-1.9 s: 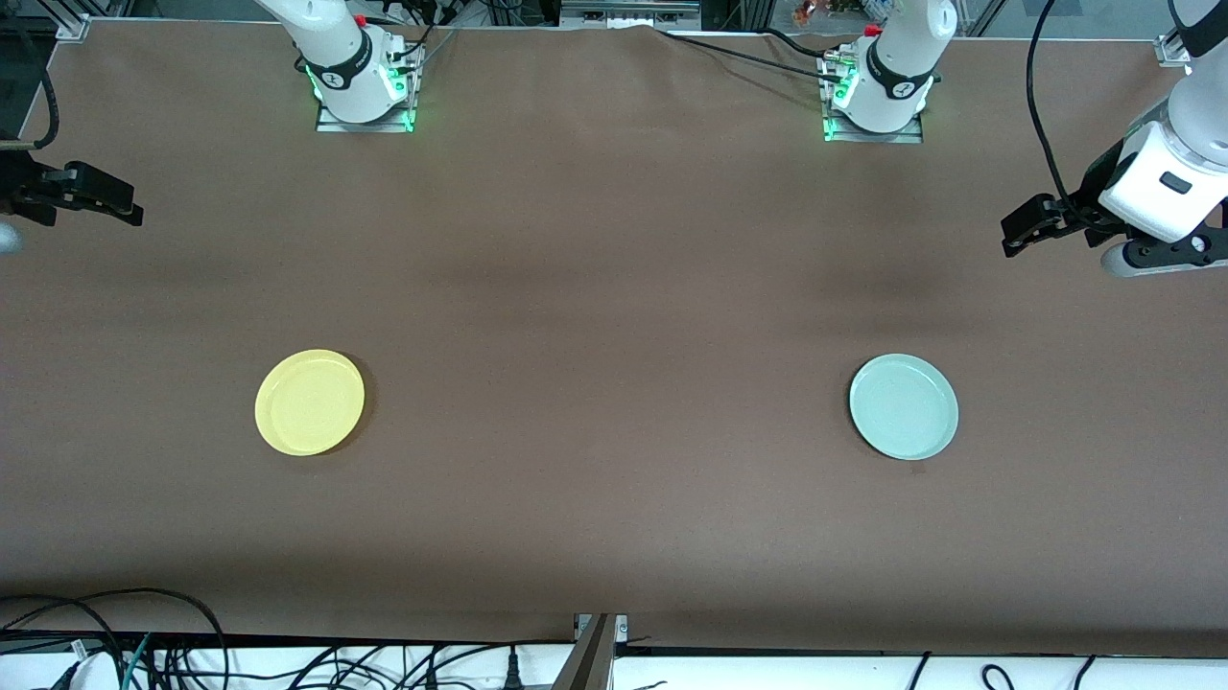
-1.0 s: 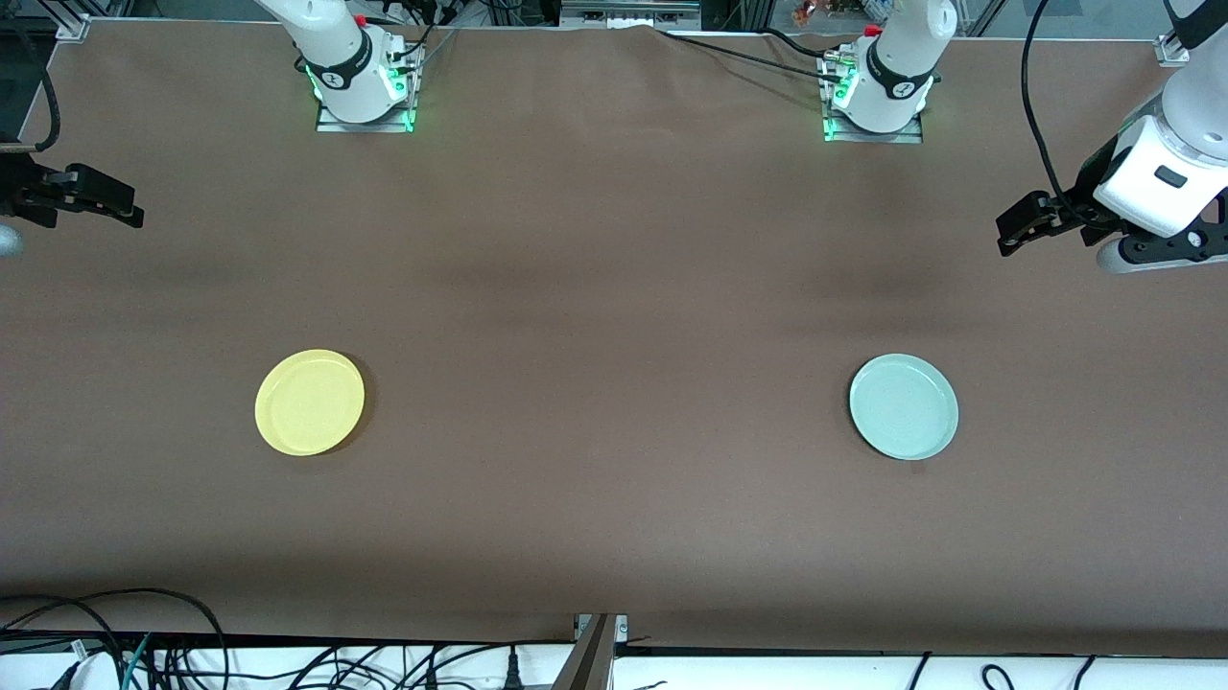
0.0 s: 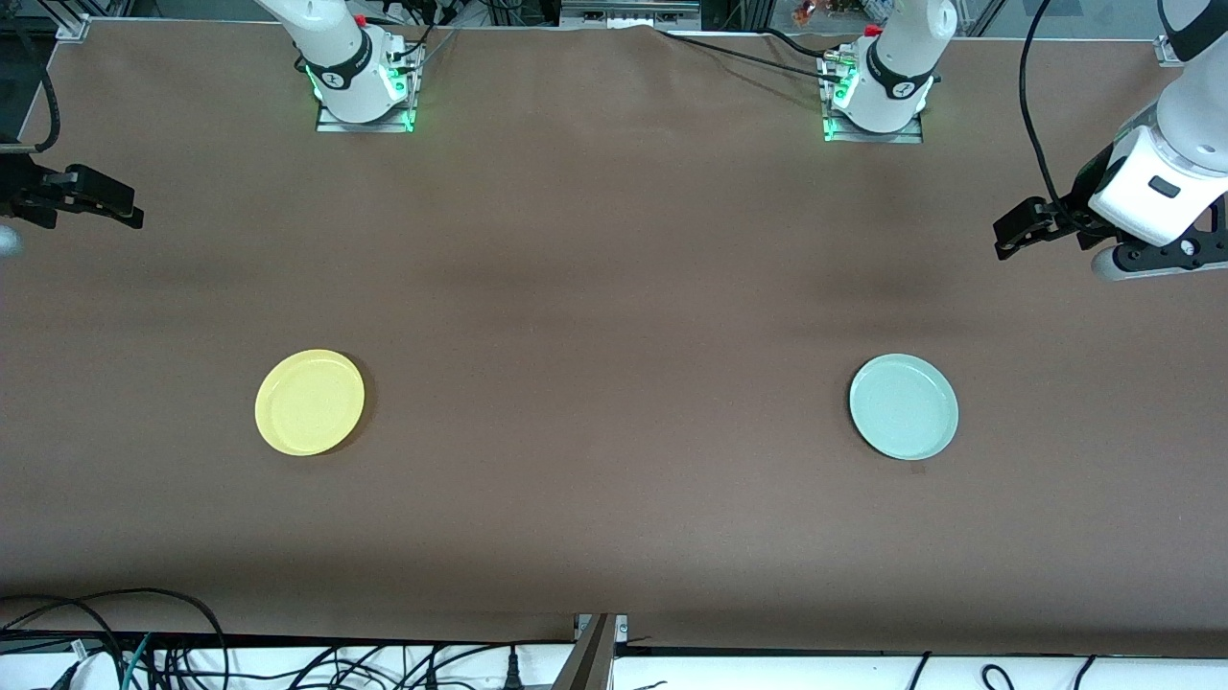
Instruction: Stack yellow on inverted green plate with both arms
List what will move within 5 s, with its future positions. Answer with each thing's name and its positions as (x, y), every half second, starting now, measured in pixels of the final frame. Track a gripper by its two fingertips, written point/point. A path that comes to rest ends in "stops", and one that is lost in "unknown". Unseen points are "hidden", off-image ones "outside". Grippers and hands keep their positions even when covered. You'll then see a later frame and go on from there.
robot's left gripper: (1001, 251)/(1077, 242) (999, 253)/(1075, 244) (999, 254)/(1074, 246) (998, 255)/(1074, 246) (998, 255)/(1074, 247) (998, 255)/(1074, 247) (999, 256)/(1074, 247) (989, 259)/(1066, 252) (951, 301)/(1023, 298) (969, 318)/(1038, 317) (941, 378)/(996, 374)

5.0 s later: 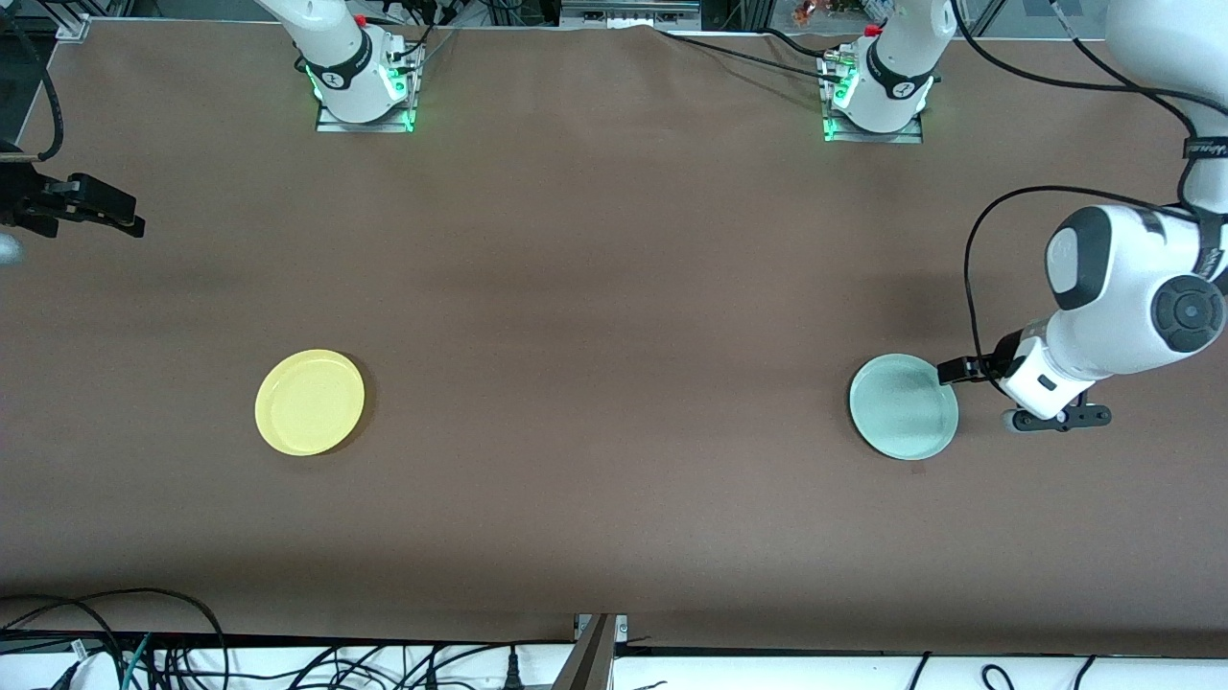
pale green plate: (904, 406) (904, 406) (904, 406) (904, 406) (904, 406) (903, 406) (901, 403) (898, 401) (878, 391) (822, 365) (757, 348)
robot's left gripper: (941, 378)/(996, 374) (938, 390)/(988, 389) (928, 397)/(978, 398) (935, 403)/(971, 403) (942, 403)/(964, 404) (950, 404)/(956, 404) (953, 407)/(955, 407) (973, 408)/(975, 408) (945, 392)/(947, 392) (888, 365)/(890, 366) (773, 339)/(774, 339)
robot's right gripper: (58, 230)/(138, 230) (58, 230)/(138, 230) (58, 230)/(138, 230) (60, 232)/(140, 232) (82, 267)/(156, 268) (134, 325)/(199, 328) (183, 367)/(237, 372) (218, 383)/(266, 390) (230, 385)/(273, 393) stops

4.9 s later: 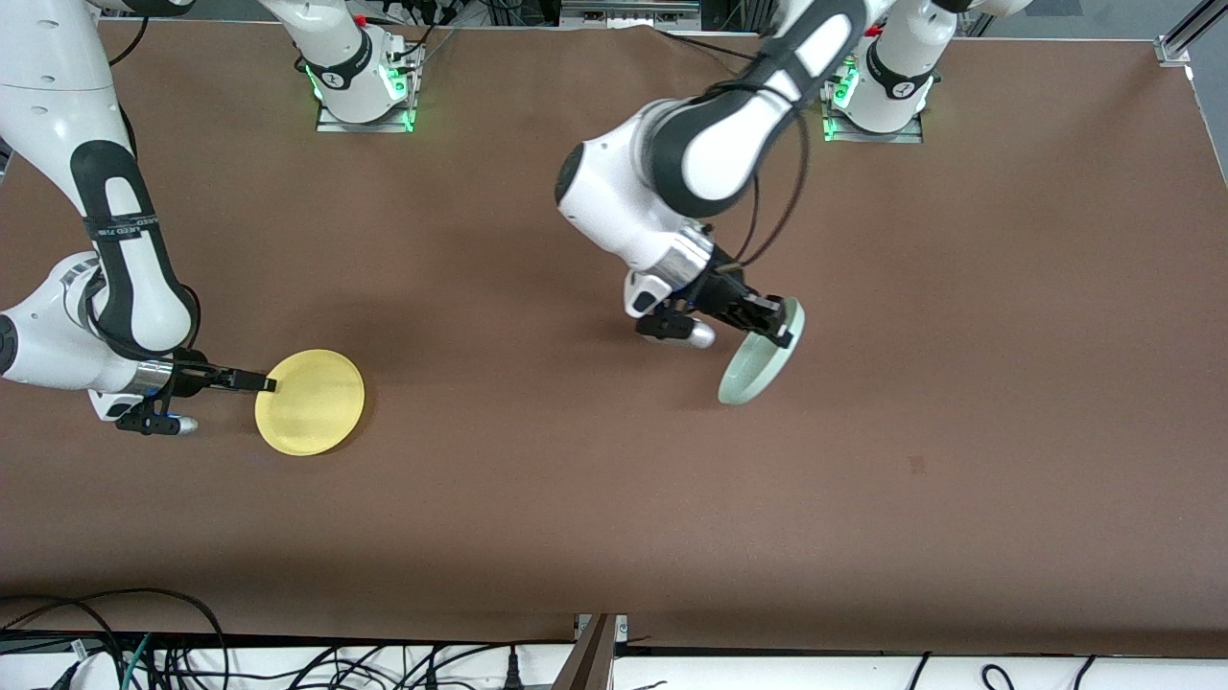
yellow plate: (309, 402) (309, 402) (309, 402) (309, 402) (311, 398) (313, 394) (309, 397) (294, 397) (299, 380) (350, 374) (427, 363)
pale green plate: (762, 351) (726, 332) (719, 338) (698, 341) (675, 342) (661, 338) (641, 328) (615, 328) stops
robot's left gripper: (787, 341)/(788, 341) (728, 311)/(729, 310) (725, 313)/(726, 313) (697, 311)/(697, 311) (676, 317)/(677, 316) (663, 306)/(664, 305) (637, 302)/(649, 288) (571, 299)/(606, 284) (533, 313)/(581, 305) (560, 350)/(612, 337) (642, 389)/(700, 379)
robot's right gripper: (233, 382)/(271, 386) (244, 384)/(270, 385) (251, 385)/(269, 386) (252, 385)/(270, 386) (258, 387)/(268, 388) (265, 388)/(266, 388) (259, 396)/(259, 396) (238, 400)/(239, 399) (235, 387)/(236, 387) (287, 377)/(288, 376) (371, 371)/(372, 371)

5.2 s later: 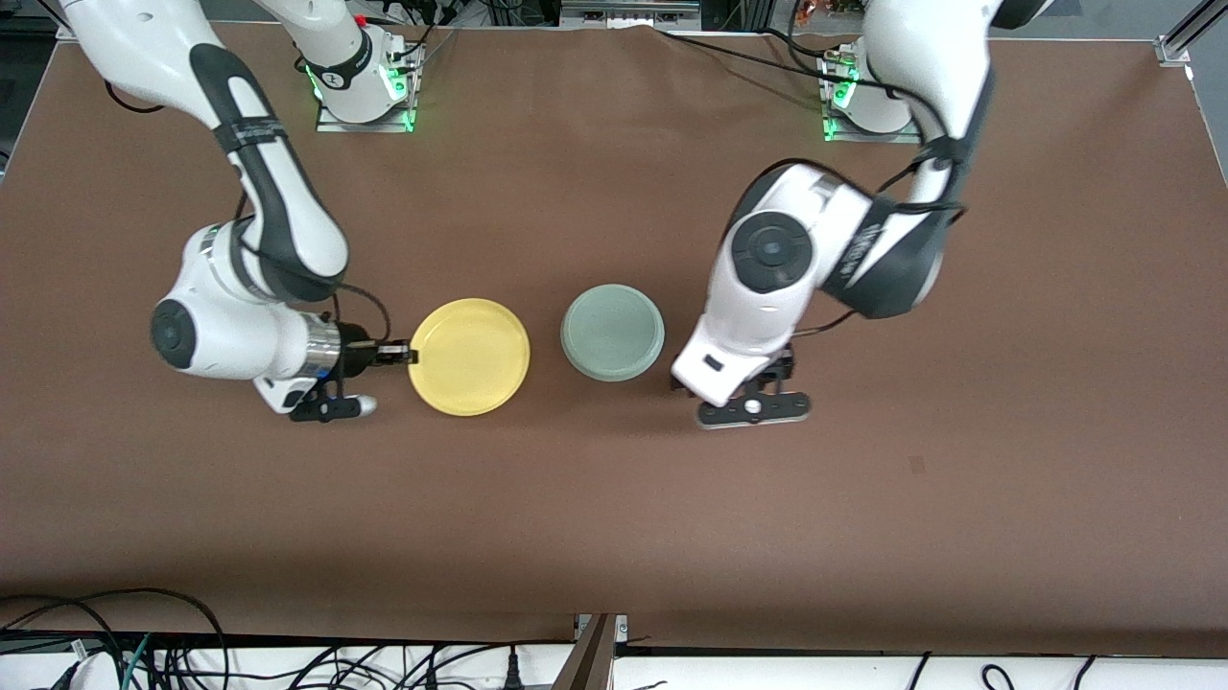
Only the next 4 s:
yellow plate: (468, 357) (551, 336) (605, 319) stops
robot's left gripper: (695, 387)/(759, 382) (842, 343)/(920, 345) (955, 259)/(1040, 272) (1001, 258)/(1079, 265) (1023, 249)/(1099, 257) (1044, 257)/(1121, 263) (1037, 267)/(1114, 273) (1025, 275)/(1103, 283) (1025, 275)/(1103, 283)
robot's right gripper: (414, 358)/(415, 357) (494, 332)/(495, 332) (552, 314)/(553, 314) (563, 315)/(564, 315) (558, 317)/(566, 317) (475, 342)/(518, 344) (335, 361)/(393, 361) (169, 335)/(239, 333) (55, 240)/(134, 240)

